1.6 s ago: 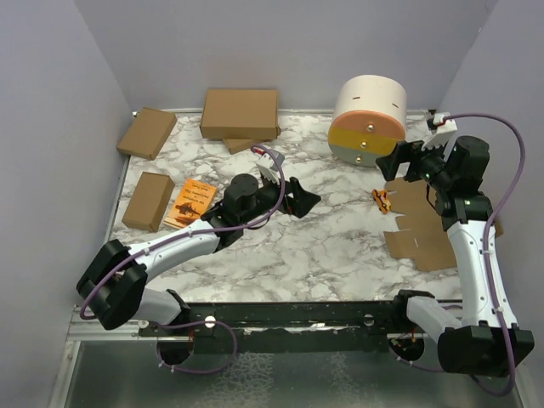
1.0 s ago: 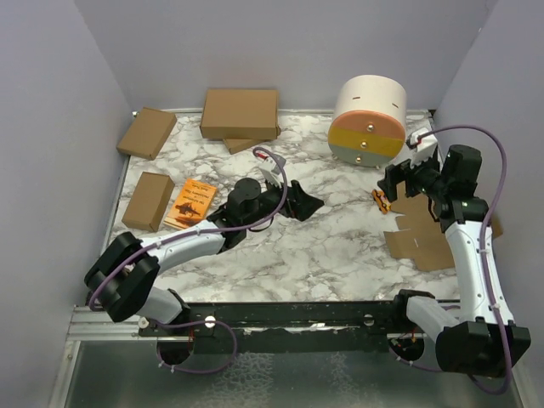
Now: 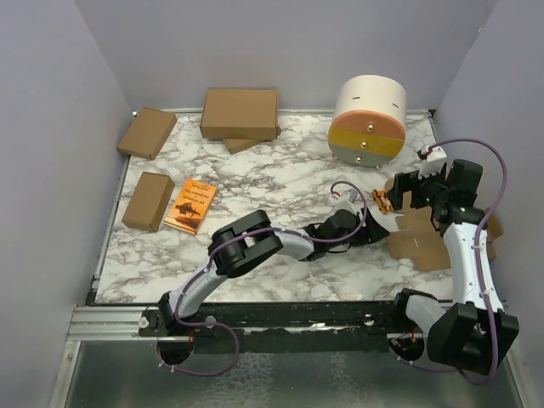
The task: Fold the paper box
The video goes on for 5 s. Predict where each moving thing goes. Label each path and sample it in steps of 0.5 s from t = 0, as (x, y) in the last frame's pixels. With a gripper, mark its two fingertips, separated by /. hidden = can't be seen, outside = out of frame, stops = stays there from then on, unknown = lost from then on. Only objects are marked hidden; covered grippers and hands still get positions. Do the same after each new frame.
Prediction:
flat brown cardboard box blank: (436, 225) (430, 223) (424, 221) (373, 208) (317, 199) (302, 200) (304, 204) stops
robot's left gripper: (373, 235)/(387, 232) (390, 232)/(393, 231) (381, 231)/(381, 231) (332, 232)/(332, 232) (273, 218)/(273, 218) (267, 230)/(267, 230) (263, 234)/(263, 234) stops
robot's right gripper: (388, 193)/(417, 186) (388, 192)/(417, 186) (381, 191)/(408, 179) (371, 192)/(384, 166) (362, 207)/(367, 187) (346, 203)/(352, 191) (347, 193)/(358, 185) (348, 197)/(358, 192) (354, 197)/(364, 191) (353, 203)/(359, 200) (356, 201)/(356, 200)

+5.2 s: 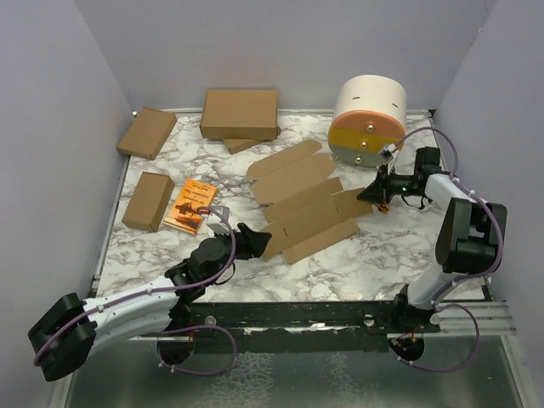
flat brown cardboard box blank: (305, 202) (304, 198) (304, 198) (303, 198) (303, 198) (301, 199) (289, 188) (291, 189) (290, 188) (292, 190) (294, 192)
robot's left gripper: (254, 233)/(270, 234) (261, 181)/(284, 191) (260, 165)/(275, 174) (237, 143)/(251, 148) (253, 150)/(261, 154) (266, 163)/(266, 163) (257, 165)/(257, 165) (250, 178)/(250, 178) (252, 179)/(252, 179) (252, 181)/(252, 182) (253, 184)/(253, 184)
robot's right gripper: (358, 196)/(359, 196) (360, 192)/(361, 192) (360, 197)/(360, 196) (360, 195)/(361, 194) (360, 195)/(360, 194) (359, 194)/(360, 194) (356, 190)/(359, 171) (357, 186)/(361, 158) (346, 183)/(350, 164) (351, 179)/(354, 155) (349, 171)/(349, 170)

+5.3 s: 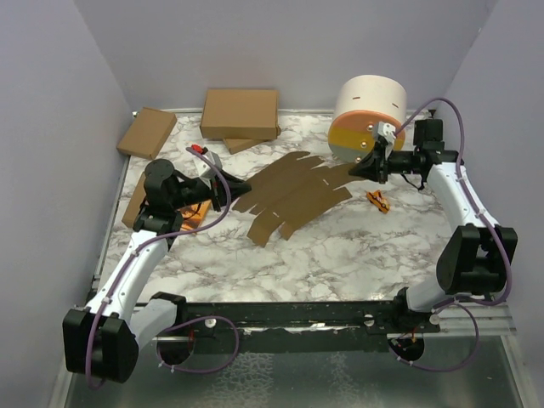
flat brown cardboard box blank: (295, 193) (295, 193) (293, 191) (292, 191) (285, 181) (279, 176) (284, 181) (283, 195) (279, 213) (282, 218) (285, 215)
robot's left gripper: (250, 185)/(251, 187) (246, 186)/(248, 191) (241, 184)/(245, 191) (245, 187)/(246, 188) (244, 186)/(244, 186) (242, 187)/(243, 187) (250, 186)/(250, 186) (253, 192)/(253, 192) (253, 197)/(253, 197) (258, 205)/(258, 205) (261, 203)/(261, 203)
robot's right gripper: (350, 171)/(350, 170) (350, 174)/(350, 173) (349, 173)/(349, 172) (349, 174)/(349, 173) (349, 182)/(352, 162) (363, 192)/(370, 175) (365, 191)/(373, 174) (365, 190)/(371, 172) (358, 200)/(363, 183) (342, 203)/(348, 188) (336, 202)/(340, 192)

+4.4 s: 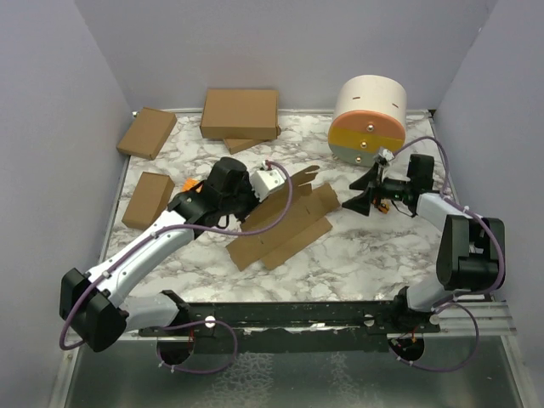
flat brown cardboard box blank: (281, 218) (284, 215) (287, 213) (291, 207) (291, 209) (292, 213) (288, 212) (285, 210) (285, 208) (283, 207) (277, 206)
robot's left gripper: (258, 204)/(258, 204) (261, 203)/(261, 203) (262, 203)/(262, 203) (264, 203)/(264, 203) (272, 203)/(272, 203) (274, 206)/(274, 206) (250, 193)/(251, 193) (253, 201)/(253, 201) stops
robot's right gripper: (343, 203)/(349, 186) (335, 205)/(341, 193) (338, 194)/(338, 193) (340, 191)/(340, 190) (339, 194)/(339, 193) (338, 199)/(338, 197) (339, 198)/(345, 175) (327, 205)/(334, 191) (327, 207)/(331, 201) (324, 210)/(325, 208) (309, 215)/(311, 209)

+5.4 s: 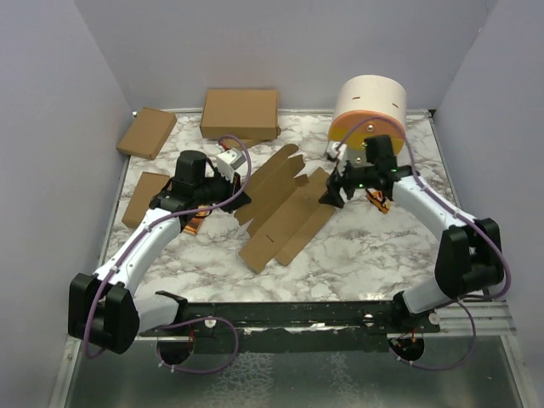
flat brown cardboard box blank: (283, 207) (287, 210) (289, 206) (288, 198) (286, 192) (279, 185) (270, 181) (269, 184) (268, 186) (268, 190) (268, 192)
robot's left gripper: (251, 199)/(251, 199) (253, 202)/(253, 203) (254, 201)/(254, 201) (258, 193)/(258, 193) (259, 190)/(259, 190) (249, 180)/(249, 180) (243, 180)/(243, 180) (242, 184)/(242, 184) (240, 185)/(240, 185) (241, 188)/(241, 188) (240, 190)/(240, 190)
robot's right gripper: (318, 201)/(324, 184) (314, 198)/(315, 170) (314, 185)/(314, 180) (304, 177)/(305, 176) (294, 190)/(302, 174) (312, 231)/(307, 208) (301, 258)/(297, 229) (293, 241)/(295, 221) (294, 233)/(296, 223) (291, 229)/(291, 226) (294, 240)/(295, 231)

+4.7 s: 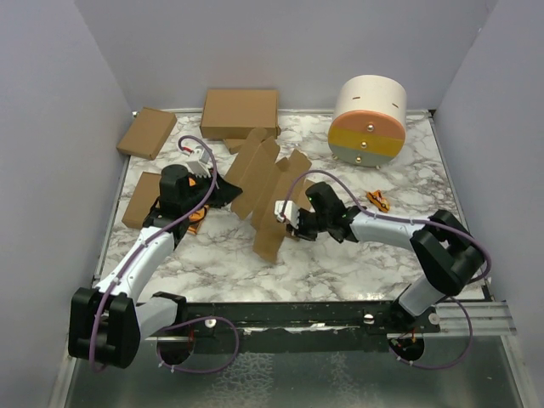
flat brown cardboard box blank: (269, 190) (268, 192) (268, 194) (268, 196) (269, 196) (269, 195) (269, 195) (269, 196) (270, 200) (272, 204) (272, 204)
robot's right gripper: (291, 235)/(291, 231) (295, 242)/(297, 229) (294, 241)/(296, 230) (295, 236)/(297, 228) (282, 233)/(283, 209) (251, 246)/(256, 219) (254, 227)/(261, 213) (261, 219)/(264, 212) (267, 220)/(271, 211) (266, 224)/(270, 215) (267, 223)/(271, 216)

